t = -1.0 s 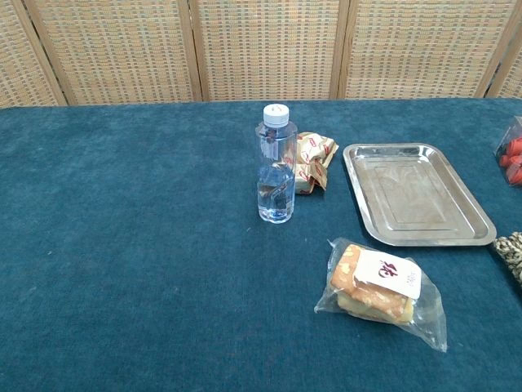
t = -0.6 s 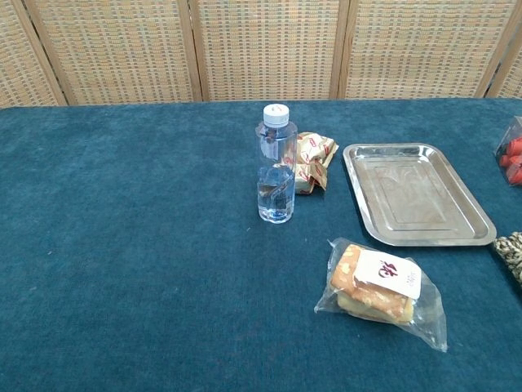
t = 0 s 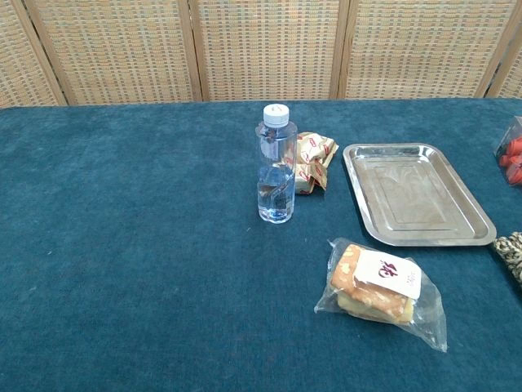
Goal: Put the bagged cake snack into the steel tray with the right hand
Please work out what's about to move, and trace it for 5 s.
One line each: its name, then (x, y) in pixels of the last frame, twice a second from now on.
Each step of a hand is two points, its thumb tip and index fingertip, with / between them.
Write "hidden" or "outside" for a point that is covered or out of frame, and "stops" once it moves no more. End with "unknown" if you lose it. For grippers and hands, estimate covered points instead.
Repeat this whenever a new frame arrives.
bagged cake snack: (380, 289) (380, 289) (380, 289) (380, 289) (380, 289) (380, 289) (379, 290) (384, 294) (393, 291) (395, 273) (399, 234)
right robot hand: outside outside outside (520, 311)/(482, 224) (513, 331)/(420, 243) (467, 338)/(368, 256) (434, 337)/(339, 263) (418, 334)/(334, 269) (417, 326)/(345, 270) (420, 305)/(348, 253) (421, 263)/(354, 215)

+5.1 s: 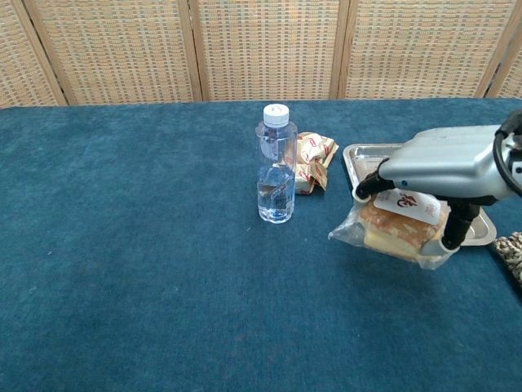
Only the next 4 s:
bagged cake snack: (400, 223) (399, 190) (402, 167) (397, 155) (403, 144) (431, 141) (423, 154) (408, 192) (408, 192)
right robot hand: (421, 252)/(356, 205) (420, 214)/(360, 173) (418, 187)/(363, 152) (415, 171)/(362, 138) (418, 159)/(368, 127) (449, 152)/(396, 121) (458, 145)/(395, 109) (481, 129)/(413, 80) (520, 69)/(471, 20)

